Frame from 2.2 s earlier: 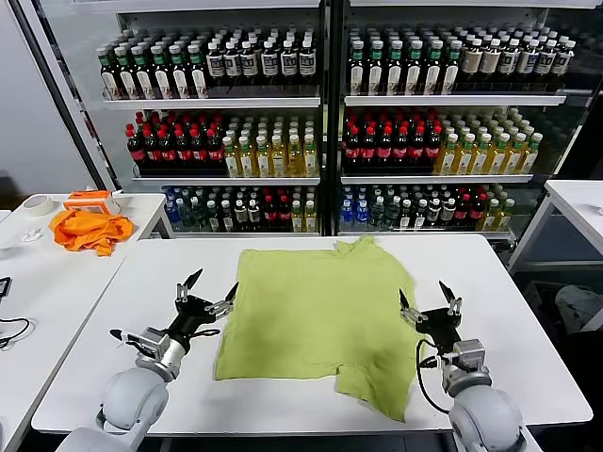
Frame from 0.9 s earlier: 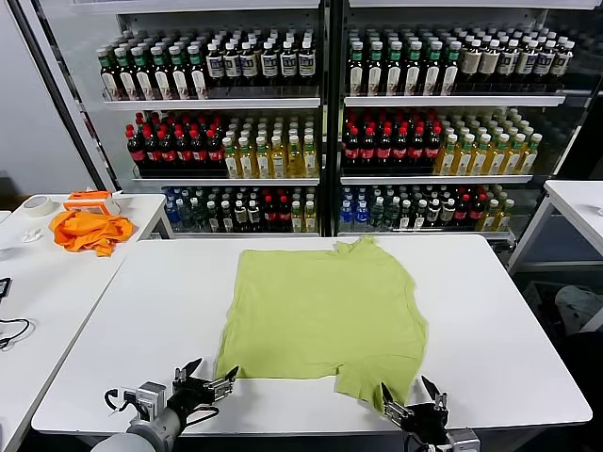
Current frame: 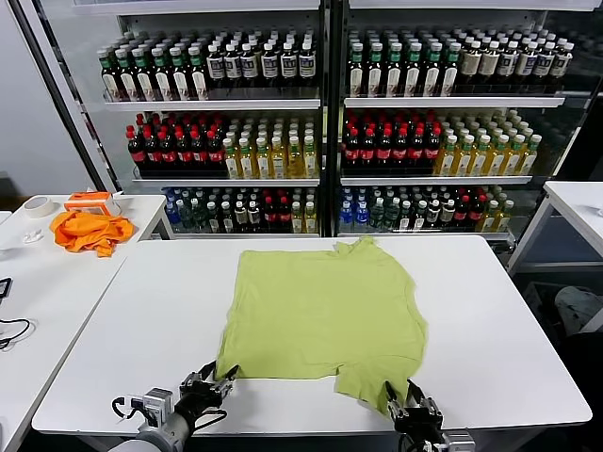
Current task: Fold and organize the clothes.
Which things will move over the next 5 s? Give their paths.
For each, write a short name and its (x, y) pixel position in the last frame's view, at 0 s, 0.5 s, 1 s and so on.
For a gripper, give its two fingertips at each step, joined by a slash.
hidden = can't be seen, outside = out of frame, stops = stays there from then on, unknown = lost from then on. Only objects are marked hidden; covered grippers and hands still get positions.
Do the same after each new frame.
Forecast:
green t-shirt: (325, 317) (326, 317) (321, 325) (317, 332) (315, 333) (315, 333) (315, 333) (314, 336) (313, 335) (314, 323) (315, 315)
robot's left gripper: (214, 368)/(235, 372) (228, 369)/(230, 369) (214, 357)/(216, 358) (206, 367)/(208, 368) (205, 368)/(206, 369) (204, 370)/(206, 371) (207, 372)/(209, 372) (202, 372)/(204, 372) (193, 373)/(195, 373) (202, 348)/(204, 348) (214, 326)/(216, 327)
robot's right gripper: (402, 390)/(387, 391) (397, 386)/(394, 386) (402, 390)/(400, 390) (404, 399)/(401, 399) (412, 399)/(395, 401) (399, 401)/(376, 404) (382, 402)/(379, 402) (386, 406)/(384, 406) (397, 391)/(394, 391) (392, 358)/(389, 358) (387, 341)/(384, 341)

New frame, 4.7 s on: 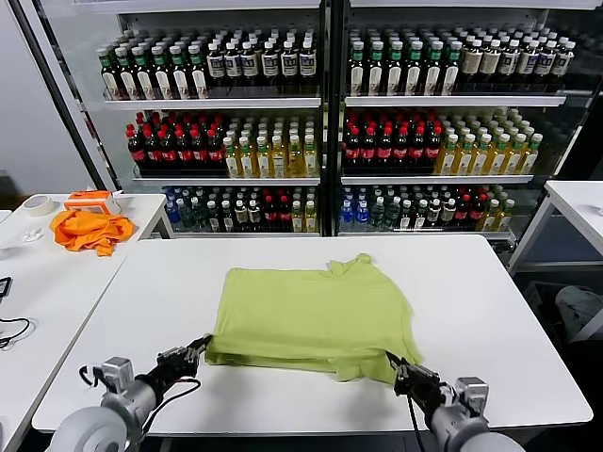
green t-shirt: (314, 318) (315, 314) (315, 313) (314, 314) (313, 314) (314, 314) (315, 321) (312, 337) (310, 346) stops
robot's left gripper: (207, 337)/(209, 337) (217, 322)/(219, 323) (216, 315)/(221, 316) (195, 311)/(217, 314) (191, 332)/(223, 337) (207, 339)/(222, 341) (212, 345)/(214, 346) (204, 364)/(205, 365) (192, 373)/(203, 377) (185, 322)/(216, 333) (197, 294)/(228, 302)
robot's right gripper: (389, 348)/(386, 348) (384, 339)/(382, 339) (388, 340)/(378, 340) (423, 348)/(391, 348) (422, 353)/(388, 355) (408, 357)/(395, 358) (405, 363)/(402, 363) (409, 378)/(405, 379) (430, 372)/(406, 376) (431, 315)/(393, 320) (400, 276)/(366, 279)

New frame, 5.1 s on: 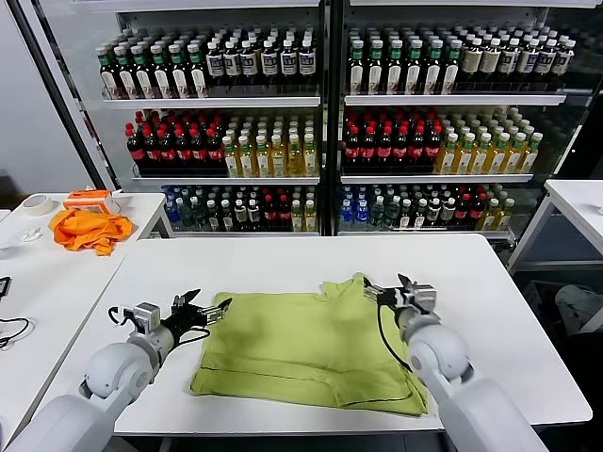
green t-shirt: (310, 347) (310, 347) (310, 347) (310, 347) (310, 347) (308, 344) (308, 354) (308, 360) (309, 364) stops
robot's left gripper: (199, 291)/(229, 299) (204, 289)/(233, 295) (207, 293)/(231, 298) (218, 297)/(224, 298) (221, 298)/(223, 298) (217, 290)/(218, 291) (217, 304)/(219, 305) (214, 316)/(216, 317) (215, 326)/(217, 327) (216, 332)/(220, 333) (202, 329)/(226, 333)
robot's right gripper: (394, 273)/(361, 276) (377, 274)/(346, 276) (373, 278)/(344, 279) (361, 278)/(350, 278) (359, 275)/(357, 275) (366, 268)/(364, 268) (375, 293)/(373, 293) (379, 315)/(376, 315) (381, 326)/(378, 326) (383, 333)/(375, 334) (416, 339)/(384, 340)

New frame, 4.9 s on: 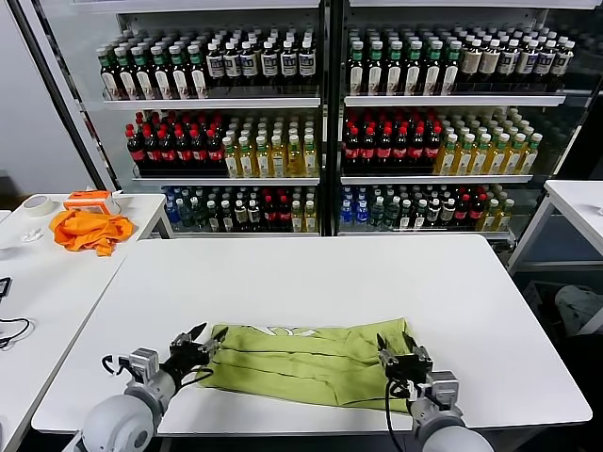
green t-shirt: (309, 364) (311, 364) (313, 364) (287, 362) (200, 345) (215, 349) (225, 349) (231, 349) stops
robot's left gripper: (205, 325)/(224, 329) (200, 341)/(229, 342) (215, 346)/(224, 346) (191, 330)/(193, 330) (97, 297)/(100, 297) (155, 298)/(158, 298) (207, 303)/(209, 303) (238, 313)/(240, 313) (259, 310)/(276, 311) (194, 315)/(229, 318) (167, 329)/(203, 329)
robot's right gripper: (408, 336)/(381, 337) (436, 346)/(395, 346) (443, 348)/(402, 347) (445, 345)/(404, 344) (449, 342)/(408, 341) (456, 344)/(415, 343) (464, 345)/(422, 344) (467, 347)/(425, 345) stops

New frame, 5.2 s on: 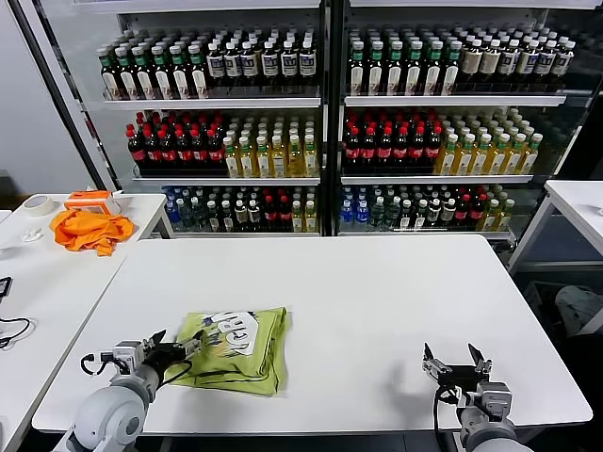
green t-shirt: (231, 350) (231, 350) (233, 350) (161, 316) (175, 321) (170, 326) (164, 331) (173, 335) (198, 330) (219, 331) (225, 339)
robot's left gripper: (165, 332)/(200, 331) (180, 339)/(203, 337) (196, 336)/(200, 336) (137, 295)/(139, 295) (179, 304)/(181, 304) (176, 293)/(179, 293) (105, 266)/(107, 266) (178, 320)/(180, 320) (218, 308)/(220, 308) (257, 290)/(272, 290) (231, 255)/(263, 255)
robot's right gripper: (470, 346)/(428, 345) (470, 346)/(428, 344) (469, 344)/(427, 343) (464, 343)/(423, 342) (464, 344)/(422, 344) (461, 343)/(419, 343) (455, 343)/(415, 343) (455, 345)/(414, 345) (452, 346)/(411, 347) (456, 332)/(415, 334) (417, 319)/(378, 325)

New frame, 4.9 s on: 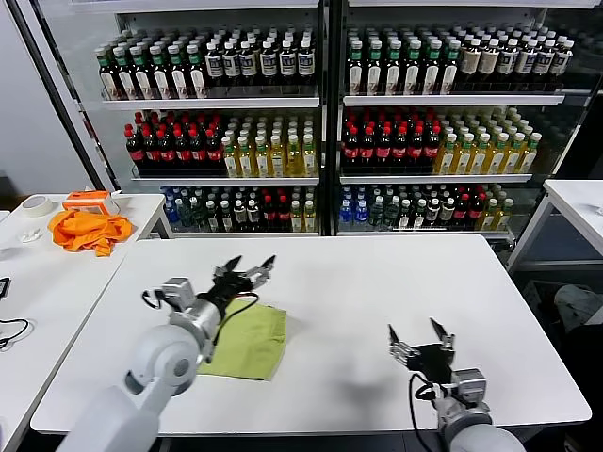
green t-shirt: (225, 339) (225, 339) (225, 339) (225, 339) (241, 331) (284, 322) (306, 317) stops
robot's left gripper: (246, 260)/(276, 259) (179, 258)/(216, 261) (156, 277)/(196, 281) (153, 286)/(193, 292) (154, 292)/(194, 298) (163, 292)/(203, 299) (169, 290)/(208, 299) (179, 272)/(217, 283) (191, 259)/(229, 272) (192, 253)/(228, 267) (193, 253)/(229, 267)
robot's right gripper: (433, 321)/(393, 326) (344, 318)/(309, 325) (300, 315)/(268, 322) (283, 316)/(269, 318) (285, 303)/(282, 303) (335, 294)/(333, 295) (352, 282)/(347, 284) (405, 264)/(379, 272) (443, 258)/(406, 266) (456, 258)/(417, 264) (454, 262)/(415, 269)

